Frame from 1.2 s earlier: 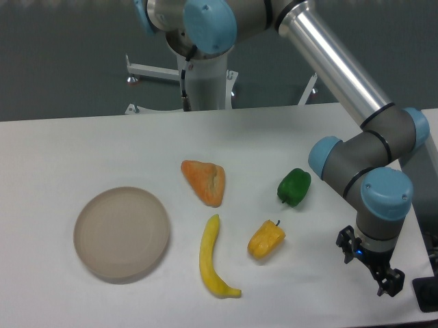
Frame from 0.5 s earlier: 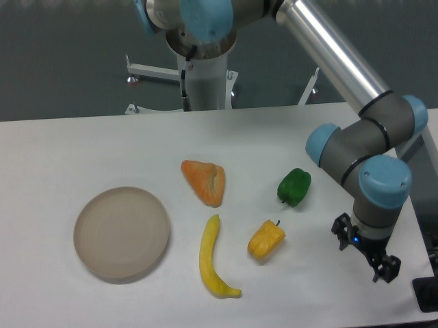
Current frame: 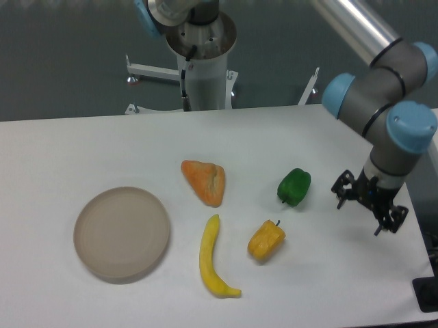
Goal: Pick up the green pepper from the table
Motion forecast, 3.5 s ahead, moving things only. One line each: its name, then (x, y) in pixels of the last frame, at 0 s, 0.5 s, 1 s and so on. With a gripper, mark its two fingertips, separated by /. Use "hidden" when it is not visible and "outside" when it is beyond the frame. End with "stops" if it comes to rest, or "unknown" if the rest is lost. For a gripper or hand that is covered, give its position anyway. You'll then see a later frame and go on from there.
green pepper: (294, 187) (294, 187) (294, 187) (295, 187) (297, 189) (301, 191) (304, 203) (305, 212)
gripper: (376, 233)/(341, 209) (359, 188)/(327, 169) (334, 186)/(304, 168) (321, 189)/(292, 170) (315, 190)/(287, 171) (310, 188)/(301, 183) (312, 203)/(303, 197) (318, 210)/(309, 203)

